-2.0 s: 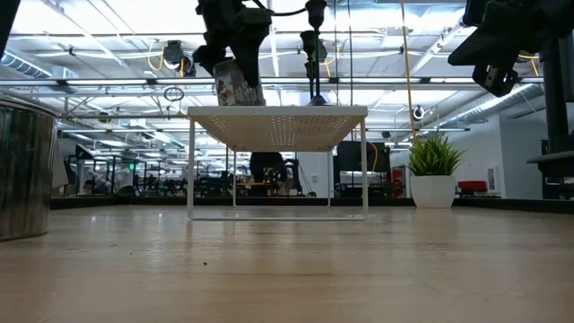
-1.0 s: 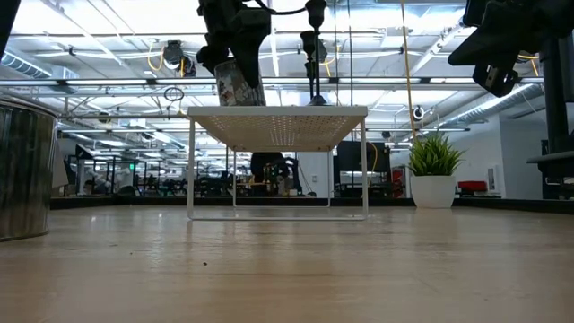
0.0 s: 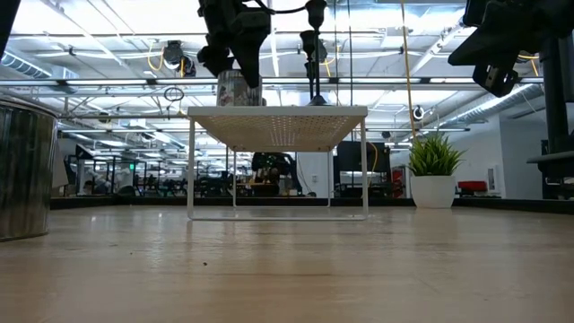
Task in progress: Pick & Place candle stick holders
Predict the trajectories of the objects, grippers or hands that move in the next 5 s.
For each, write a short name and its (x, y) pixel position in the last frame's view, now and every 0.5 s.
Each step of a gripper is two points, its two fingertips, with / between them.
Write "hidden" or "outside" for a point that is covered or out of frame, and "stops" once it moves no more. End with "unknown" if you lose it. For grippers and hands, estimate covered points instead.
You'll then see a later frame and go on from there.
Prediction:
robot's left gripper: (236, 95)/(256, 86) (247, 70)/(266, 58) (215, 43)/(232, 27) (197, 4)/outside outside outside outside outside outside outside/(4, 64) outside

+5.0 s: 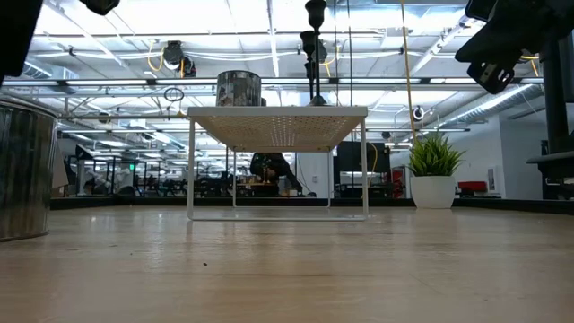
robot's left gripper: outside outside outside outside outside outside outside/(4, 99) outside outside/(7, 90) outside outside

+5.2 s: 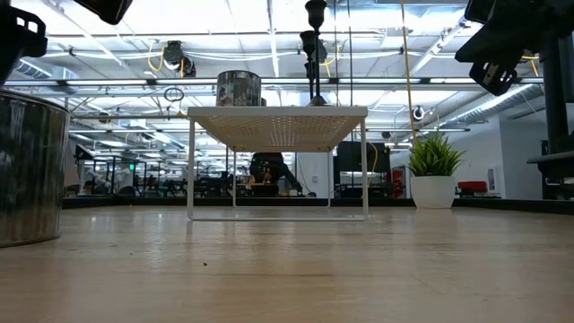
robot's left gripper: outside outside (13, 62)/outside (3, 104)/(2, 79) (9, 108)/(12, 87) (3, 118)/(12, 105) outside/(9, 123) (3, 150)/(8, 152) outside outside outside

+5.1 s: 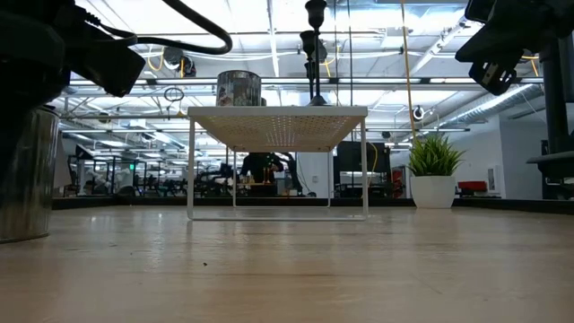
ribbed silver candle holder: (22, 170) (23, 170) (24, 170) (44, 94) (129, 56) (211, 42) (223, 69) (229, 72) (232, 74) stops
robot's left gripper: outside outside outside (0, 150)/outside (155, 39)/(179, 0) (201, 66)/(230, 46) (206, 91)/(235, 78) (212, 94)/(241, 81) (216, 94)/(247, 78) (215, 91)/(244, 73) (221, 80)/(250, 58)

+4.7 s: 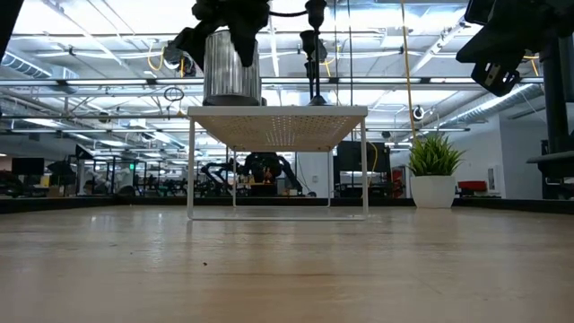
robot's left gripper: (215, 86)/(244, 67) (219, 80)/(249, 55) (219, 78)/(248, 52) (215, 66)/(243, 36) (184, 4)/outside outside (161, 7)/outside (145, 26)/outside (154, 60)/(128, 10) (144, 94)/(123, 54) (147, 113)/(132, 80)
robot's right gripper: (459, 57)/(459, 57) (459, 57)/(459, 57) (459, 57)/(459, 57) (462, 56)/(462, 56) (462, 56)/(462, 56) (465, 63)/(465, 63) (463, 50)/(463, 50) (469, 35)/(469, 35) (471, 40)/(471, 40) (475, 59)/(475, 59) (466, 82)/(466, 82)

